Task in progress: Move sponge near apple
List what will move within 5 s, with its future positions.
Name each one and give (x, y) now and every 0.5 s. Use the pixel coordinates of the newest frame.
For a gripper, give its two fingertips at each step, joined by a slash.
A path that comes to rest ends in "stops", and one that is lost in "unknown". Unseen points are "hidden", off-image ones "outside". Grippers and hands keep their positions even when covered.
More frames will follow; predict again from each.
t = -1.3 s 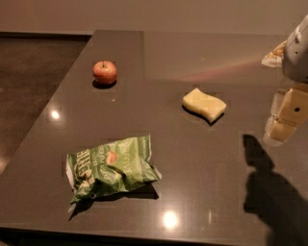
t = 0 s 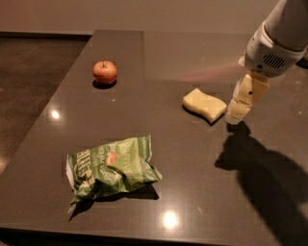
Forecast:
yellow sponge: (204, 105) (204, 105) (204, 105) (204, 105) (204, 105) (202, 107) (195, 101) (186, 93) (175, 88) (161, 85) (148, 82)
robot gripper: (231, 122)/(244, 74) (222, 119)/(236, 79) (214, 119)/(228, 84) (207, 123)/(221, 89) (203, 125)/(215, 94) (201, 119)/(209, 99) (195, 110)/(201, 94) (187, 100)/(193, 86) (175, 95)/(181, 81) (162, 91)/(168, 78) (149, 88)/(154, 75)

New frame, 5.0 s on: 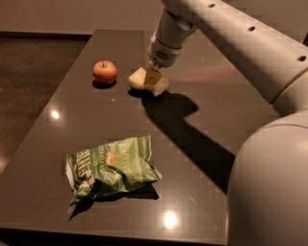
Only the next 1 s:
yellow sponge: (148, 82) (144, 83) (140, 85)
robot gripper: (149, 88)/(154, 75) (143, 91)/(149, 75) (137, 94)/(144, 74)

